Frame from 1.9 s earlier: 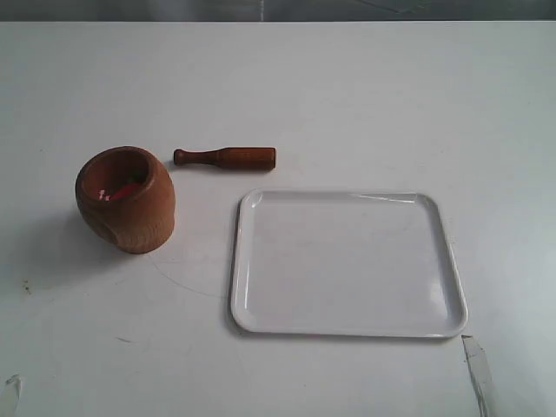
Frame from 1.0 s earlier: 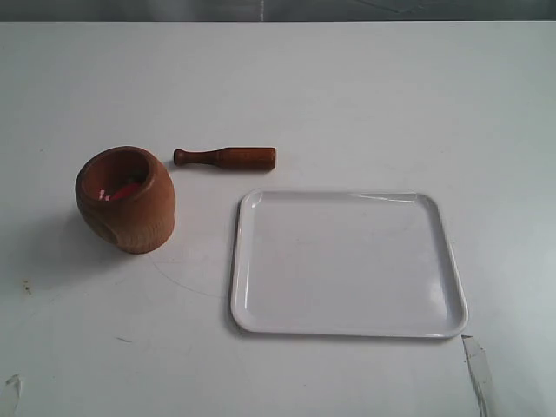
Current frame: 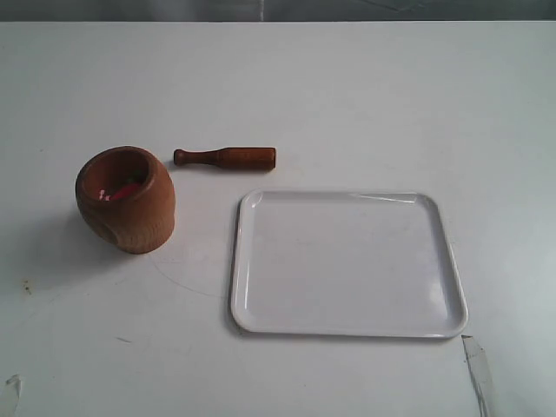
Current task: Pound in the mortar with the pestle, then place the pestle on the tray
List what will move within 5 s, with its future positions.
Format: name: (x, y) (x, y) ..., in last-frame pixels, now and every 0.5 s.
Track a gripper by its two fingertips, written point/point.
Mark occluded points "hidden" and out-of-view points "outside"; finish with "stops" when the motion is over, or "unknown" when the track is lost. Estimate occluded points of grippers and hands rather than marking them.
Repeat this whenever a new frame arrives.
robot's right gripper: outside outside outside outside outside outside (254, 58)/(254, 58) (214, 128)/(213, 126) (187, 148)/(185, 110) (190, 166)/(190, 130) (197, 172)/(198, 146)

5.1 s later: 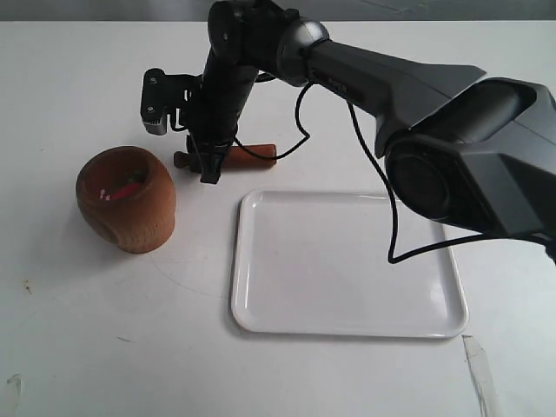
brown wooden pestle: (227, 157) (215, 82) (193, 7) (127, 13) (127, 32) (159, 37) (165, 59) (161, 79) (249, 48) hidden (178, 19)
robot's right gripper: (199, 168)/(199, 155) (183, 90)/(187, 77) outside outside outside outside (34, 96)/(33, 70) (154, 70)/(161, 51) (202, 16)/outside outside outside

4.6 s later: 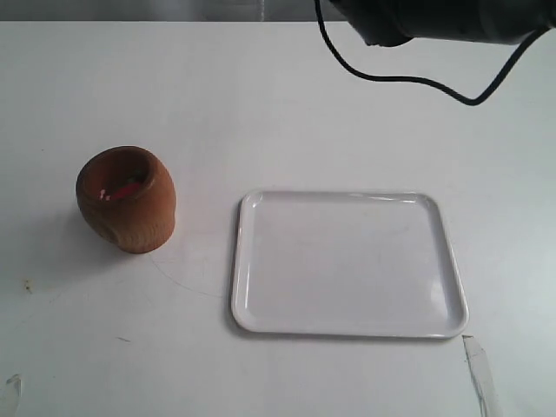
brown wooden pestle: hidden (178, 19) (166, 63) (89, 96) (93, 150) (92, 139) (92, 127) (91, 116) (105, 137) (97, 116) (119, 124)
robot's right gripper: outside outside (123, 36)/(131, 21) (33, 71)/(38, 53) (46, 137)/(53, 123) (24, 81)/(33, 66) (53, 130)/(61, 115) (41, 87)/(49, 71) (71, 128)/(79, 114) (49, 90)/(57, 73) (71, 122)/(79, 108)

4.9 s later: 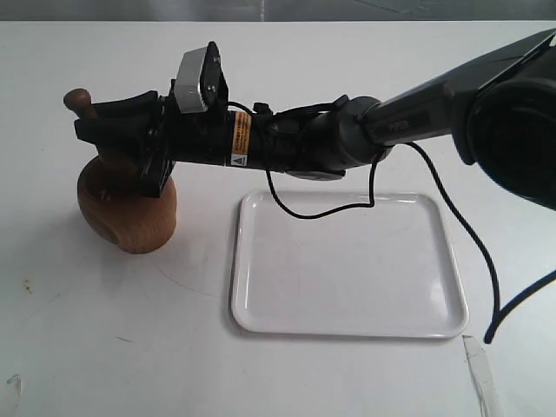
brown wooden pestle: (108, 144) (166, 42) (314, 44) (318, 111) (321, 178) (322, 233) (319, 239) (320, 237) (320, 234) (321, 223) (324, 200)
robot's right gripper: (71, 130)/(79, 116) outside (258, 18)/(270, 3) (332, 144)/(336, 129) (311, 216)/(312, 201) (283, 243)/(285, 228) (281, 254)/(287, 213) (269, 136)/(269, 135) outside (467, 37)/(467, 37) (508, 3)/(508, 3)

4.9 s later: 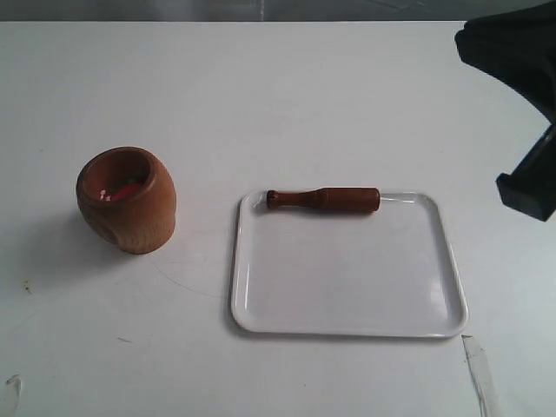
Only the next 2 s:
robot's right gripper: (474, 34)/(474, 34) outside outside outside outside

